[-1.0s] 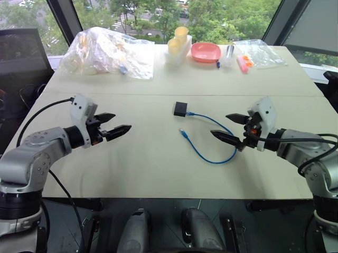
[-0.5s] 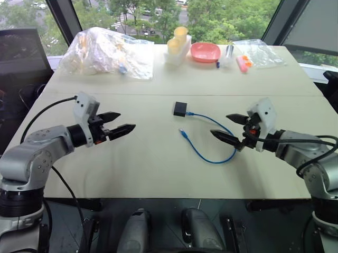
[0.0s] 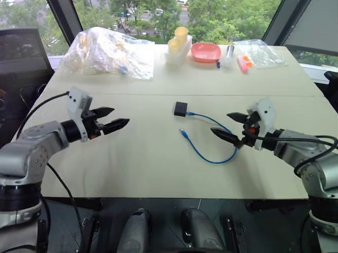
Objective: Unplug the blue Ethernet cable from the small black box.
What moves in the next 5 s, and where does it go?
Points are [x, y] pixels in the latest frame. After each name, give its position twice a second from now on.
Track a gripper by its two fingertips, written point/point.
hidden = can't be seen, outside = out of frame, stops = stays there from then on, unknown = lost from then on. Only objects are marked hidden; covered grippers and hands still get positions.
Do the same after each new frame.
small black box: [180, 109] [176, 109] [177, 109] [173, 81] [164, 71] [157, 72] [147, 75] [143, 79] [140, 81] stops
blue Ethernet cable: [210, 138] [206, 137] [208, 137] [208, 118] [205, 110] [201, 110] [192, 107] [190, 107] [189, 108] [191, 112] [193, 118]
left gripper: [115, 109]/[130, 120] [121, 99]/[128, 115] [112, 106]/[123, 122] [133, 80]/[142, 88] [153, 67]/[161, 70] [160, 66]/[166, 69] [149, 69]/[156, 71] [147, 75]/[154, 75] [143, 77]/[150, 77] stops
right gripper: [227, 114]/[210, 129] [193, 106]/[182, 120] [185, 112]/[182, 116] [183, 84]/[183, 88] [176, 74]/[176, 78] [169, 75]/[169, 79] [195, 80]/[184, 103] [160, 94]/[149, 98] [158, 92]/[149, 94] [155, 90]/[149, 91] [153, 88]/[151, 89]

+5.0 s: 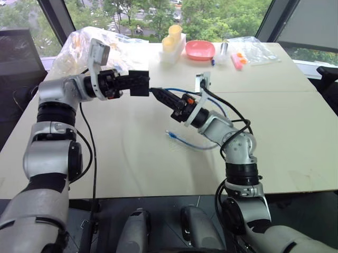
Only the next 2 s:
small black box: [139, 83] [136, 79] [125, 70] [142, 86] [158, 102]
blue Ethernet cable: [193, 118] [198, 118] [218, 120] [217, 124] [216, 128]
left gripper: [143, 80]/[150, 79] [140, 75]/[147, 74] [129, 66]/[136, 64] [146, 82]/[151, 83] [162, 98]/[166, 101]
right gripper: [153, 88]/[151, 89] [165, 85]/[163, 85] [211, 79]/[209, 79] [203, 95]/[201, 96] [196, 111]/[193, 113]

